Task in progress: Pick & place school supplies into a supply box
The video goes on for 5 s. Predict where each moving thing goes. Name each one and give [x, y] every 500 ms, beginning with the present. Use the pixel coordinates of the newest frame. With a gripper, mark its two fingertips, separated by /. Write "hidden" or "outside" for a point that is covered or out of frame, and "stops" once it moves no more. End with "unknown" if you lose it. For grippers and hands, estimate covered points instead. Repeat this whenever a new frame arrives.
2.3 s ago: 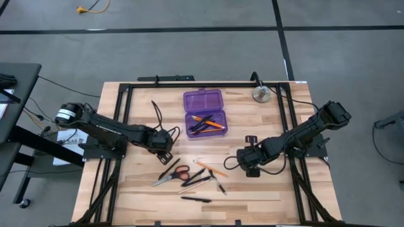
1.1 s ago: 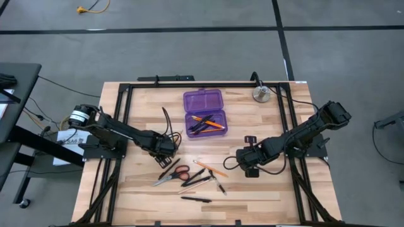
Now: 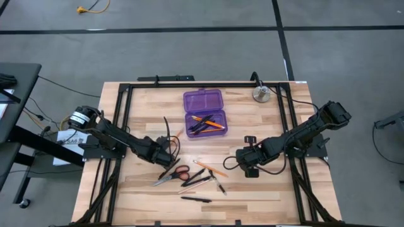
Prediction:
orange pencil: [170, 143] [170, 141] [169, 139] [169, 138] [170, 138] [170, 139] [170, 139] [172, 141] [169, 129] [176, 129] [201, 116]
robot's left gripper: [162, 151]/[163, 151] [164, 147]/[164, 147] [162, 147]/[162, 147] [162, 147]/[162, 147] [162, 148]/[163, 148] [163, 147]/[166, 150] [160, 149]/[164, 152] [162, 149]/[162, 149] [162, 138]/[162, 138] [174, 135]/[174, 135] [190, 125]/[190, 125]

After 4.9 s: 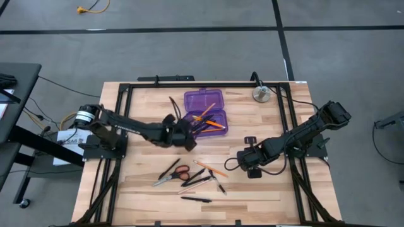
orange pencil: [200, 116] [205, 118] [205, 122] stops
robot's left gripper: [188, 128]/[188, 128] [192, 125]/[192, 125] [194, 126]/[194, 128] [194, 129]/[195, 134] [193, 156]/[192, 161] [197, 155]/[196, 159] [196, 156]/[195, 160] [197, 158]/[196, 162] [198, 153]/[198, 157] [199, 158]/[198, 162] [199, 160]/[198, 164]

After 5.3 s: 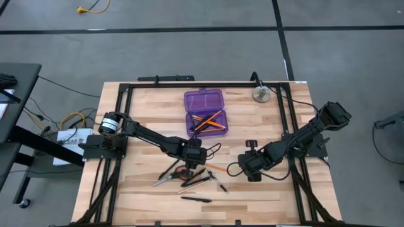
orange pencil: [213, 166] [214, 160] [214, 150] [214, 153] [215, 153] [215, 153] [215, 153] [214, 152] stops
robot's left gripper: [199, 160]/[198, 164] [200, 155]/[200, 156] [202, 151]/[202, 151] [202, 150]/[202, 150] [205, 147]/[205, 147] [213, 148]/[213, 153] [215, 152]/[214, 159] [215, 152]/[214, 158] [214, 150]/[214, 156] [215, 148]/[215, 154] [213, 150]/[212, 154]

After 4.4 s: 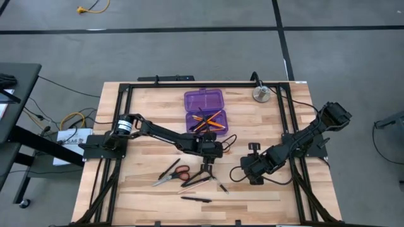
orange pencil: [213, 150] [213, 150] [213, 150] [213, 150] [211, 142] [208, 124] stops
robot's left gripper: [217, 150]/[216, 156] [213, 149]/[212, 154] [211, 152]/[211, 152] [209, 151]/[209, 151] [210, 138]/[210, 138] [211, 121]/[211, 121] [208, 124]/[209, 126] [206, 125]/[206, 130] [183, 139]/[184, 145] [170, 155]/[173, 160] [170, 160]/[173, 164]

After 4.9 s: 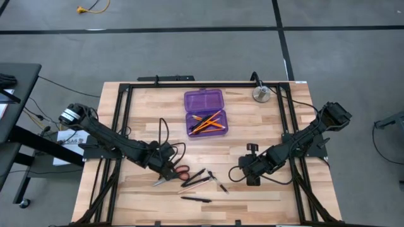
black pen: [169, 169] [169, 169] [169, 169] [169, 169] [169, 169] hidden [191, 147] [202, 119] [205, 119] [204, 125] [204, 127]
robot's left gripper: [170, 159]/[173, 164] [169, 162]/[173, 167] [169, 162]/[172, 167] [168, 164]/[171, 168] [167, 163]/[169, 166] [173, 157]/[174, 157] [186, 145]/[187, 145] [203, 122]/[203, 122] [206, 122]/[206, 124] [206, 126]/[207, 131] [205, 153]/[204, 159]

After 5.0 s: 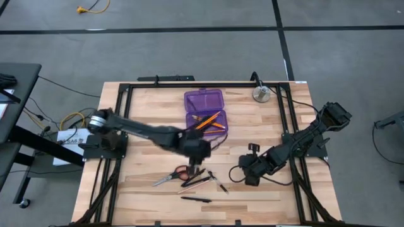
robot's left gripper: [205, 153]/[204, 159] [187, 161]/[186, 168] [173, 150]/[171, 156] [169, 153]/[167, 159] [168, 156]/[165, 162] [167, 158]/[164, 164] stops
robot's right gripper: [243, 166]/[243, 163] [232, 171]/[232, 168] [218, 170]/[219, 168] [211, 182]/[213, 178] [211, 187]/[217, 179] [216, 188]/[222, 180] [220, 190]/[226, 183] [221, 188]/[225, 182] [224, 182]/[225, 182] [226, 175]/[227, 175] [225, 155]/[226, 155]

